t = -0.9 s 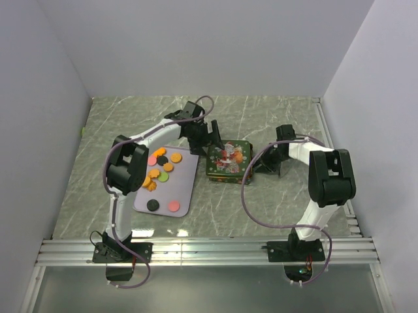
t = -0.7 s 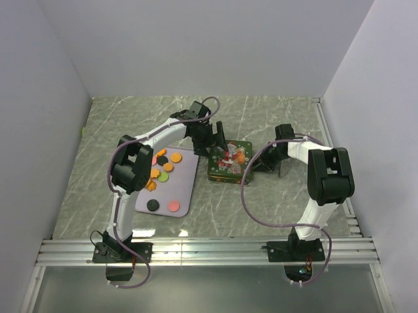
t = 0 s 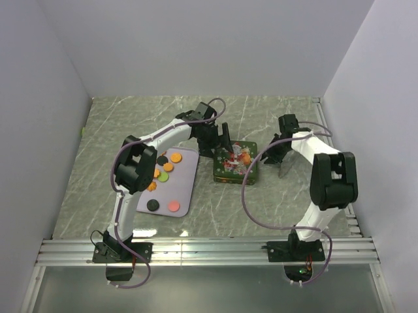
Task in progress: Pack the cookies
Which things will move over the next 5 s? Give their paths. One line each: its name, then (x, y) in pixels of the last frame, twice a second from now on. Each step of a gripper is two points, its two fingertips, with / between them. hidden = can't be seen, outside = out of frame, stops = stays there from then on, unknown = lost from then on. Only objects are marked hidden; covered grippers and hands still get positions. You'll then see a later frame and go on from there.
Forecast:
robot's left gripper: (214, 157)/(232, 152) (215, 157)/(232, 151) (215, 157)/(233, 152) (213, 157)/(230, 151) (190, 145)/(208, 138) (158, 142)/(179, 137) (119, 163)/(141, 156) (117, 168)/(138, 160) (119, 156)/(141, 152) (113, 153)/(134, 147) (115, 152)/(136, 147)
robot's right gripper: (261, 160)/(264, 162) (247, 153)/(248, 155) (246, 168)/(246, 170) (250, 152)/(251, 154) (244, 138)/(249, 142) (251, 137)/(262, 137) (262, 151)/(277, 152) (266, 152)/(283, 156) (266, 153)/(285, 158) (269, 151)/(289, 153) (275, 147)/(295, 150)

